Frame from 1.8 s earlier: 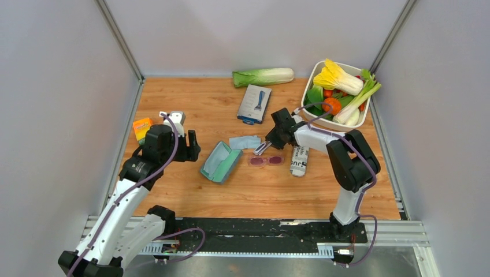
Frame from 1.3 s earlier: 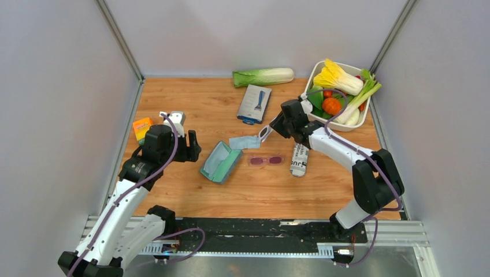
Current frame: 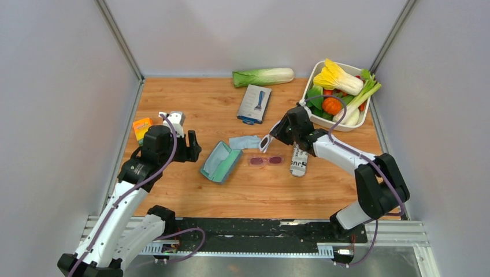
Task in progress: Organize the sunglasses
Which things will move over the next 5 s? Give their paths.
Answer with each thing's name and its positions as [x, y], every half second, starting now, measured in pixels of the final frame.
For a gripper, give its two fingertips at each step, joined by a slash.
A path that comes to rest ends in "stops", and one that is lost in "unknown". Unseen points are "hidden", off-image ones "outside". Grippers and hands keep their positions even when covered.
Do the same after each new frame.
white sunglasses: [269, 137] [263, 138] [242, 143] [224, 155] [221, 160] stops
robot's left gripper: [184, 146]/[200, 148] [184, 146]/[201, 148] [184, 146]/[200, 148] [184, 146]/[200, 148] [184, 146]/[201, 148] [185, 147]/[202, 149] [187, 148]/[203, 150] [190, 149]/[206, 151] [195, 155]/[211, 155] [199, 151]/[207, 148] [206, 146]/[209, 145]
robot's right gripper: [271, 133]/[275, 136] [266, 135]/[269, 136] [243, 139]/[247, 141] [226, 151]/[229, 153] [223, 157]/[226, 159] [219, 159]/[223, 162] [216, 157]/[223, 162] [214, 152]/[223, 158] [233, 136]/[245, 142] [240, 164]/[245, 166] [233, 170]/[235, 171]

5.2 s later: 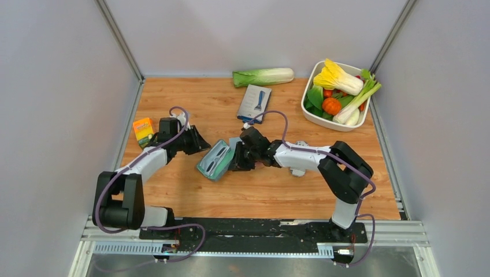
blue-grey glasses case with teal lining: [216, 160] [213, 158] [212, 159] [212, 159] [212, 159] [212, 159] [212, 159] [212, 159] [212, 159] [192, 141] [179, 134]
robot's left gripper: [207, 147]/[210, 146] [208, 149]/[210, 148] [206, 157]/[208, 156] [206, 159]/[208, 158] [198, 159]/[205, 155] [195, 156]/[203, 152] [192, 157]/[204, 153] [199, 157]/[216, 159] [203, 158]/[221, 161] [192, 147]/[206, 147] [171, 135]/[187, 131]
robot's right gripper: [229, 168]/[232, 169] [226, 165]/[228, 165] [217, 156]/[219, 157] [215, 155]/[218, 156] [213, 155]/[217, 155] [213, 155]/[219, 156] [232, 147]/[246, 148] [258, 136]/[277, 138] [264, 138]/[282, 140] [263, 138]/[280, 141] [275, 141]/[294, 145]

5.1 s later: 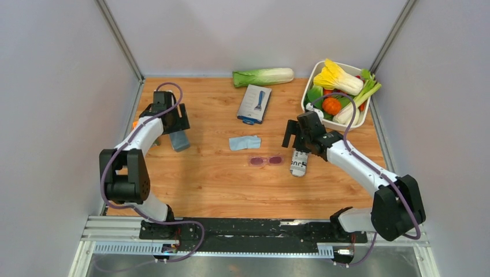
newsprint-patterned glasses case: [299, 158] [299, 158] [298, 159] [292, 157] [270, 148] [251, 140] [250, 136] [249, 133] [249, 107] [251, 94] [244, 94]
robot's left gripper: [170, 131]/[187, 127] [179, 128]/[196, 125] [187, 138]/[203, 135] [191, 141]/[207, 139] [220, 144]/[232, 145] [240, 141]/[248, 145] [246, 138]/[252, 142] [248, 134]/[252, 137] [246, 104]/[246, 109] [247, 92]/[242, 96] [246, 87]/[240, 87]
robot's right gripper: [284, 143]/[305, 148] [295, 149]/[314, 152] [289, 152]/[306, 154] [290, 150]/[303, 152] [262, 129]/[272, 129] [247, 131]/[251, 131] [246, 130]/[248, 131] [246, 125]/[247, 127] [253, 97]/[247, 97] [260, 84]/[249, 85] [261, 76]/[247, 83]

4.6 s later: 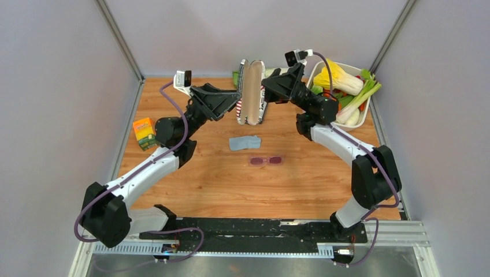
newsprint-patterned glasses case: [251, 93] [242, 95] [235, 97] [242, 106] [246, 112] [248, 109] [258, 128] [287, 206] [290, 216] [288, 215] [284, 215]
robot's left gripper: [247, 91]/[241, 93] [246, 87]/[240, 87] [233, 93]/[234, 95] [239, 109]/[246, 108] [242, 110]/[248, 110] [242, 106]/[243, 105] [243, 100]/[237, 99] [229, 99]/[227, 100] [236, 129]/[246, 130] [239, 162]/[251, 168] [238, 162]/[249, 169]
robot's right gripper: [260, 81]/[249, 84] [262, 78]/[246, 86] [261, 92]/[253, 97] [253, 96]/[254, 95] [247, 99]/[249, 99] [251, 95]/[250, 95] [262, 96]/[256, 96] [255, 99]/[252, 100] [265, 112]/[273, 113] [275, 160]/[291, 158] [277, 197]/[291, 193]

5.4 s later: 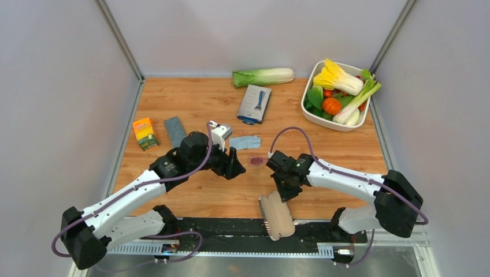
newsprint-patterned glasses case: [276, 216] [235, 173] [217, 158] stops
light blue cleaning cloth: [245, 142] [245, 142] [245, 142] [245, 142] [245, 142] [245, 142] [247, 141] [255, 142] [248, 194] stops
pink sunglasses: [266, 161] [266, 161] [266, 161] [266, 161] [266, 161] [266, 161] [266, 161] [266, 161] [266, 161] [265, 159] [262, 143]
robot's left gripper: [234, 162]/[245, 169] [197, 147]/[211, 148] [188, 152]/[202, 151] [190, 152]/[205, 151] [193, 152]/[207, 152] [194, 150]/[208, 150] [196, 150]/[210, 150] [204, 150]/[218, 150] [207, 150]/[220, 151] [212, 157]/[225, 158] [222, 177]/[233, 181]
robot's right gripper: [283, 201]/[283, 201] [239, 152]/[239, 152] [216, 144]/[223, 138] [230, 129]/[241, 122] [249, 132]/[257, 129] [255, 139]/[260, 137] [257, 140]/[257, 140] [246, 139]/[246, 139] [265, 174]/[277, 167] [263, 175]/[272, 171] [255, 147]/[264, 145]

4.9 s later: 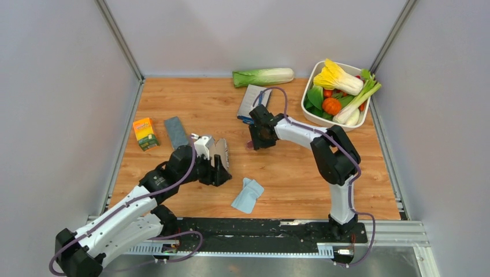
light blue cleaning cloth: [248, 195] [248, 195] [248, 195] [248, 195] [248, 191] [252, 181] [256, 178] stops
robot's left gripper: [220, 173]/[232, 176] [225, 190]/[235, 194] [225, 199]/[234, 201] [224, 198]/[233, 200] [223, 197]/[232, 199] [228, 185]/[237, 188] [243, 173]/[249, 177] [241, 176]/[246, 180] [244, 180]/[245, 181] [246, 177]/[246, 177] [247, 181]/[247, 181]
robot's right gripper: [256, 149]/[264, 147] [255, 167]/[262, 164] [253, 178]/[257, 176] [252, 182]/[254, 180] [253, 180]/[253, 180] [259, 163]/[259, 163] [266, 165]/[266, 165] [265, 165]/[265, 165] [265, 165]/[265, 165] [264, 166]/[269, 164] [262, 164]/[269, 162]

